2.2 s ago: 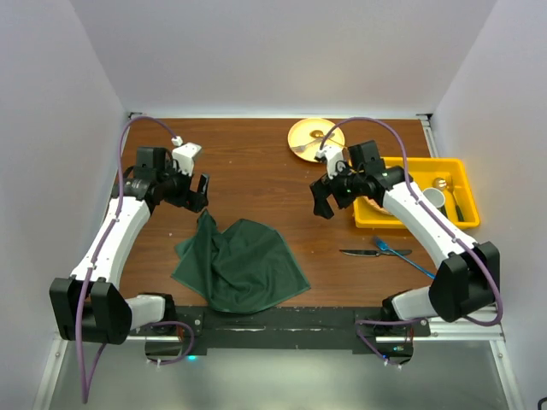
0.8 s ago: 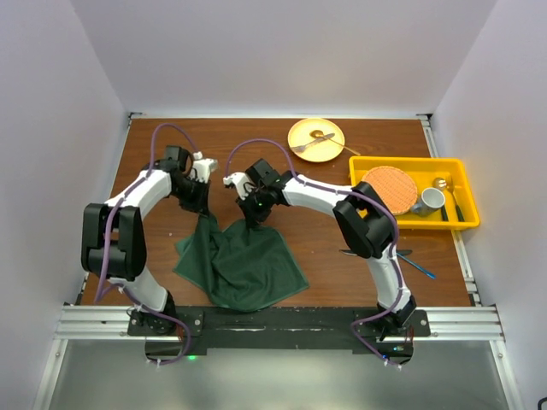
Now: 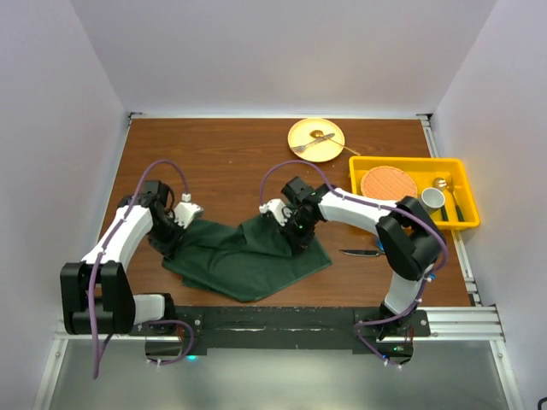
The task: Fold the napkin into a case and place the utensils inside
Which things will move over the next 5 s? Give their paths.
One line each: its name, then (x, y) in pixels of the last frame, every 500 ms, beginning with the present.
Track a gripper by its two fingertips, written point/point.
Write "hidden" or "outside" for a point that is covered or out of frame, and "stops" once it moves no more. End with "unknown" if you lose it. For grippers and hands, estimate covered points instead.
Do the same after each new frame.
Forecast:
dark green cloth napkin: (245, 258) (245, 257) (245, 256) (245, 255) (245, 255) (245, 254) (246, 248) (246, 248) (246, 253) (242, 252) (236, 249)
robot's left gripper: (169, 255)/(172, 257) (155, 209)/(173, 218) (171, 215)/(186, 220) (172, 217)/(182, 221) (172, 216)/(182, 219) (177, 217)/(179, 218) (173, 188)/(173, 188) (162, 230)/(171, 239) (191, 209)/(203, 219) (196, 220)/(207, 230) (137, 186)/(148, 192)
robot's right gripper: (295, 252)/(295, 251) (289, 211)/(303, 197) (280, 215)/(296, 206) (287, 204)/(301, 197) (291, 204)/(304, 197) (293, 204)/(293, 204) (306, 184)/(306, 184) (312, 221)/(312, 221) (306, 219)/(306, 219) (307, 219)/(307, 219) (311, 217)/(311, 217)

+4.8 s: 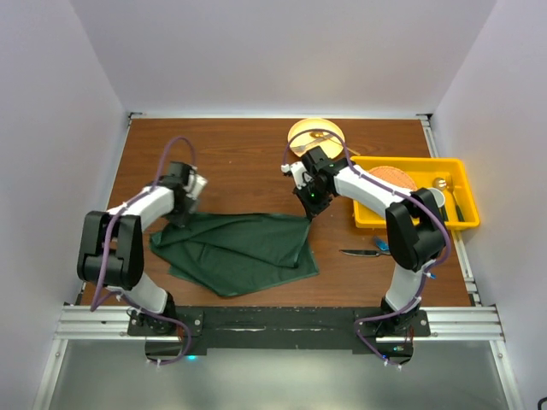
dark green cloth napkin: (237, 251) (236, 248) (236, 248) (236, 246) (233, 228) (225, 174) (221, 184) (228, 202) (237, 222) (242, 232) (242, 232)
robot's left gripper: (163, 215)/(176, 223) (145, 186)/(155, 190) (163, 206)/(174, 209) (169, 207)/(171, 207) (166, 172)/(166, 172) (125, 115)/(125, 115) (97, 133)/(97, 133) (135, 130)/(135, 130) (160, 159)/(169, 160) (157, 156)/(168, 158) (171, 183)/(174, 183)
robot's right gripper: (310, 218)/(310, 217) (310, 216)/(310, 216) (309, 214)/(309, 214) (306, 208)/(306, 208) (303, 174)/(303, 174) (335, 104)/(335, 104) (352, 117)/(352, 117) (310, 116)/(310, 116) (287, 149)/(303, 140) (287, 148)/(301, 138) (287, 164)/(292, 161)

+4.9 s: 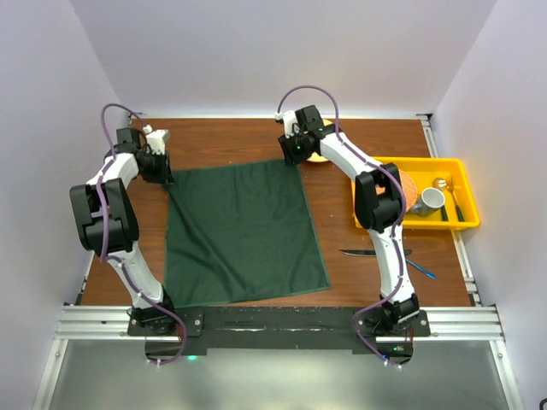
dark green cloth napkin: (242, 232) (242, 232) (242, 232) (242, 232) (237, 231) (229, 228) stops
robot's left gripper: (169, 181)/(173, 181) (167, 190)/(172, 190) (149, 175)/(160, 174) (160, 191)/(162, 191) (167, 216)/(169, 216) (151, 204)/(160, 204) (139, 149)/(151, 150) (151, 159)/(161, 159) (159, 159)/(167, 160) (159, 162)/(161, 162) (166, 160)/(166, 160)
robot's right gripper: (287, 164)/(292, 161) (291, 173)/(294, 171) (290, 172)/(294, 170) (285, 167)/(289, 164) (281, 177)/(285, 175) (278, 168)/(285, 164) (282, 155)/(290, 151) (283, 162)/(291, 159) (280, 163)/(289, 160) stops

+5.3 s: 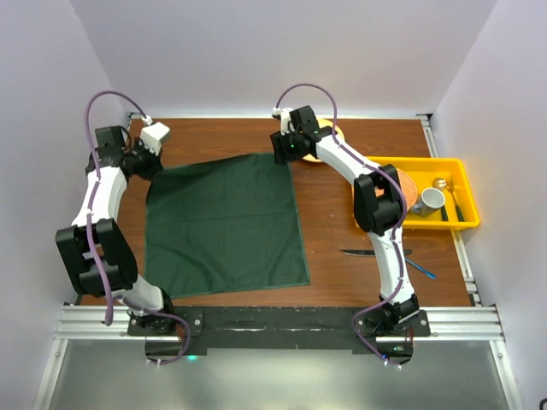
dark green cloth napkin: (226, 226) (226, 231) (226, 231) (226, 231) (225, 229) (225, 244) (220, 226) (219, 221) (219, 227) (219, 231) (219, 237)
robot's left gripper: (161, 167)/(161, 167) (154, 190)/(154, 190) (155, 193)/(155, 193) (154, 186)/(154, 186) (143, 188)/(143, 188) (158, 231)/(158, 231) (152, 202)/(152, 202) (137, 177)/(137, 177) (133, 188)/(133, 188) (131, 196)/(131, 196) (130, 205)/(130, 205)
robot's right gripper: (276, 162)/(288, 157) (275, 164)/(287, 159) (268, 163)/(283, 158) (271, 160)/(271, 160) (275, 151)/(275, 151) (287, 200)/(287, 200) (281, 176)/(282, 176) (283, 158)/(284, 158) (287, 186)/(287, 186) (288, 189)/(288, 189) (287, 198)/(287, 198)

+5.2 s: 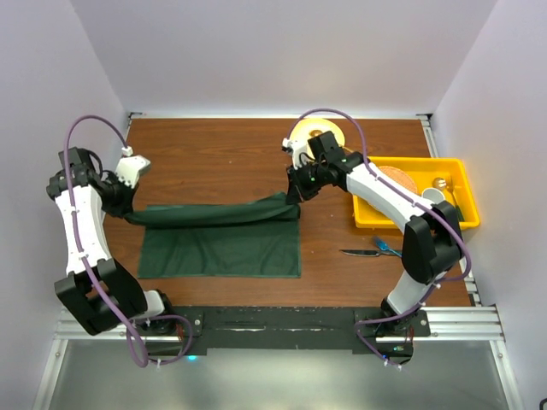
robot's left gripper: (131, 210)/(131, 210) (138, 232)/(138, 232) (133, 228)/(143, 235) (140, 230)/(150, 237) (143, 229)/(152, 235) (144, 229)/(153, 235) (135, 204)/(143, 208) (140, 202)/(149, 205) (148, 193)/(153, 204) (157, 204)/(159, 213) (160, 205)/(160, 209)
robot's right gripper: (288, 202)/(288, 202) (288, 223)/(288, 223) (286, 232)/(296, 223) (281, 235)/(291, 228) (294, 255)/(296, 254) (291, 252)/(297, 245) (296, 218)/(304, 213) (296, 211)/(306, 206) (290, 206)/(296, 197) (292, 216)/(296, 208) (291, 218)/(293, 212)

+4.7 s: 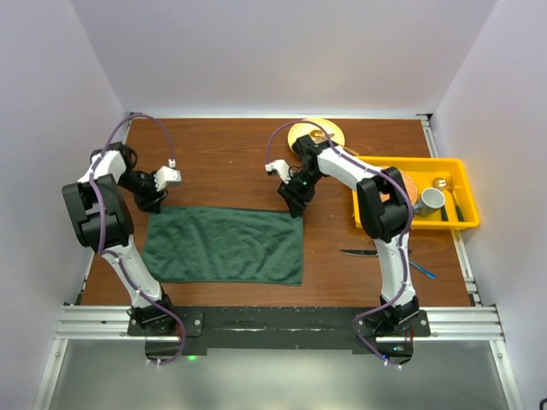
dark green cloth napkin: (222, 244) (224, 238) (226, 229) (227, 224) stops
robot's left gripper: (159, 202)/(160, 211) (161, 209)/(161, 209) (158, 189)/(158, 189) (149, 175)/(153, 180) (149, 233)/(156, 241) (154, 250)/(158, 262) (148, 238)/(148, 238) (153, 252)/(154, 256) (138, 187)/(148, 194) (148, 190)/(157, 191) (155, 199)/(159, 201)
robot's right gripper: (292, 217)/(296, 209) (292, 217)/(292, 216) (298, 202)/(298, 202) (297, 198)/(303, 187) (294, 233)/(300, 225) (293, 247)/(298, 241) (294, 247)/(299, 242) (295, 248)/(299, 242) (285, 234)/(289, 229) (291, 245)/(295, 241) (290, 244)/(294, 240)

